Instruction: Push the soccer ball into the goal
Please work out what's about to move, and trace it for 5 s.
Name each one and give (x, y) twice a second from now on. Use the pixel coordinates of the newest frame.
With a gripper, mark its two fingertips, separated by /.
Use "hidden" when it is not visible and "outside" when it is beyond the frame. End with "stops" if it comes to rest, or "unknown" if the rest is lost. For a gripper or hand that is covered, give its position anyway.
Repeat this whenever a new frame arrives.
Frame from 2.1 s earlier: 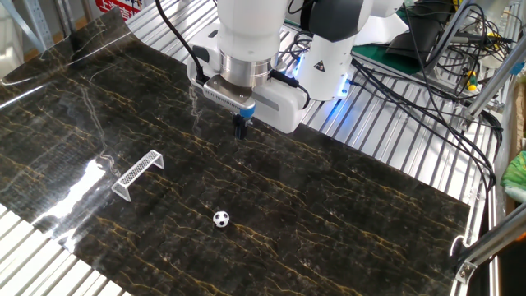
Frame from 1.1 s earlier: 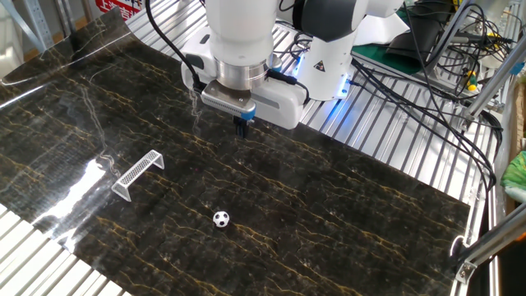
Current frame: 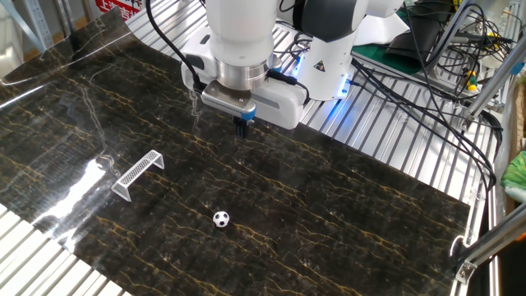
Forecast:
gripper: (242, 134)/(242, 134) (242, 134)/(242, 134) (242, 134)/(242, 134) (242, 135)/(242, 135) (241, 134)/(241, 134) (241, 134)/(241, 134) (241, 134)/(241, 134) (241, 136)/(241, 136) (238, 150)/(238, 150) (239, 158)/(239, 158) (239, 158)/(239, 158)

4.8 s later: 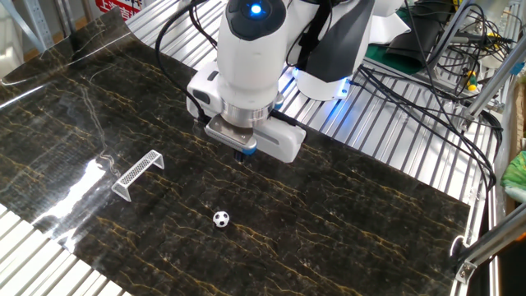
gripper: (240, 158)/(240, 158) (237, 159)/(237, 159) (238, 160)/(238, 160) (239, 163)/(239, 163) (239, 184)/(239, 184) (239, 206)/(239, 206) (240, 215)/(240, 215) (239, 222)/(239, 222) (238, 234)/(238, 234) stops

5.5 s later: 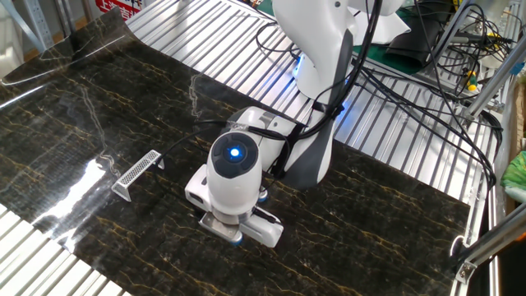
gripper: (233, 233)/(233, 233) (232, 232)/(232, 232) (229, 231)/(229, 231) (231, 232)/(231, 232) (236, 231)/(236, 231) (236, 230)/(236, 230) (232, 230)/(232, 230) (232, 230)/(232, 230) (224, 227)/(224, 227) (222, 227)/(222, 227) (230, 228)/(230, 228)

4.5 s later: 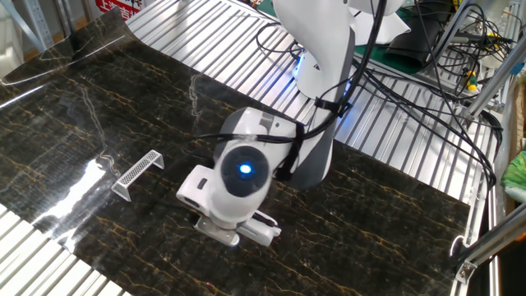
gripper: (221, 226)/(221, 226) (227, 228)/(227, 228) (232, 227)/(232, 227) (225, 225)/(225, 225) (220, 223)/(220, 223) (203, 221)/(203, 221) (214, 220)/(214, 220) (219, 219)/(219, 219) stops

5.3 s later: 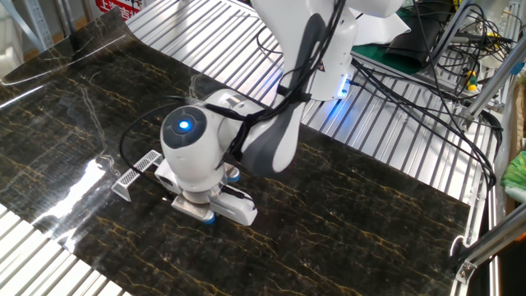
gripper: (219, 220)/(219, 220) (216, 220)/(216, 220) (221, 218)/(221, 218) (222, 219)/(222, 219) (221, 219)/(221, 219) (207, 215)/(207, 215) (196, 214)/(196, 214) (199, 214)/(199, 214) (206, 204)/(206, 204) (200, 200)/(200, 200) (197, 201)/(197, 201)

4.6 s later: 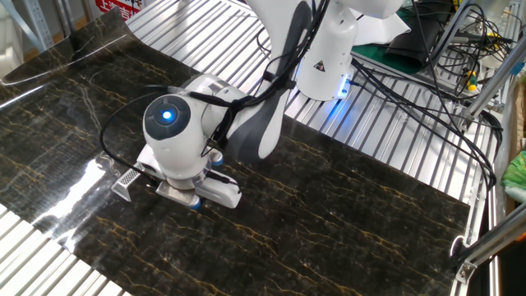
gripper: (200, 200)/(200, 200) (197, 201)/(197, 201) (196, 201)/(196, 201) (197, 202)/(197, 202) (196, 202)/(196, 202) (183, 197)/(183, 197) (171, 187)/(171, 187) (178, 190)/(178, 190) (183, 191)/(183, 191) stops

